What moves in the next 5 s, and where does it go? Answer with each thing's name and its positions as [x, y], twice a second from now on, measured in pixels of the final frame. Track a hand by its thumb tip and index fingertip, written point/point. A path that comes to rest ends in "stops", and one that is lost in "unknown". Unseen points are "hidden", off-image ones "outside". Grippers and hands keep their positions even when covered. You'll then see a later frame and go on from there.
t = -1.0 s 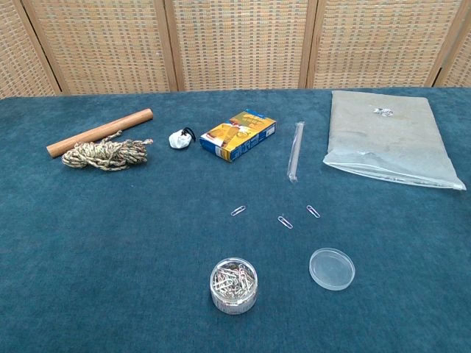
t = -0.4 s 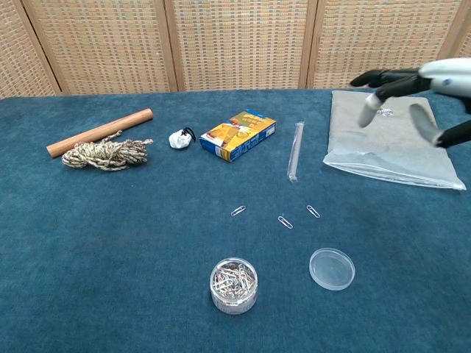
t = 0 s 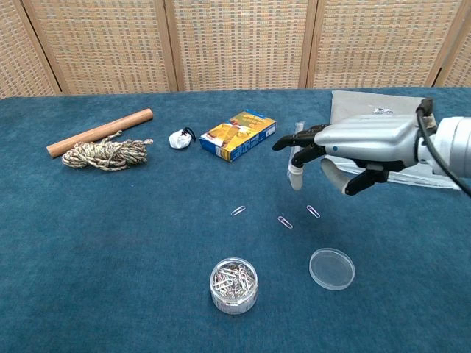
metal paper clip: [313, 211] [313, 211] [313, 211] [315, 210] [323, 207] [327, 205] [327, 205] [327, 205] [327, 205] [328, 204] [302, 200]
five-fingered robot hand: [325, 161]/[297, 188] [320, 185]/[301, 210] [321, 190]/[304, 214] [329, 193]/[312, 215] [341, 177]/[326, 191] [331, 190]/[317, 179] [330, 202]/[318, 192] [326, 207]/[316, 198] [325, 210]/[322, 204] [325, 207]/[326, 204] [299, 205]/[300, 201]

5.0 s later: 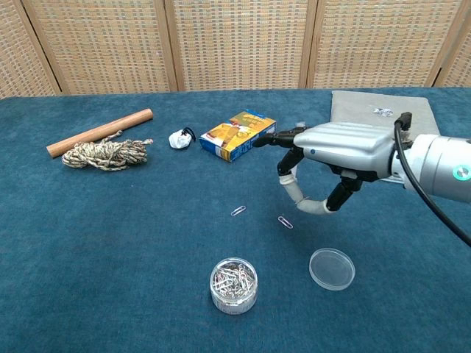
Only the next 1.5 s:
metal paper clip: [302, 200] [266, 240] [243, 265] [237, 279]
five-fingered robot hand: [299, 205]/[300, 201] [262, 246]/[263, 240] [239, 271]/[241, 265] [252, 289]/[225, 265]

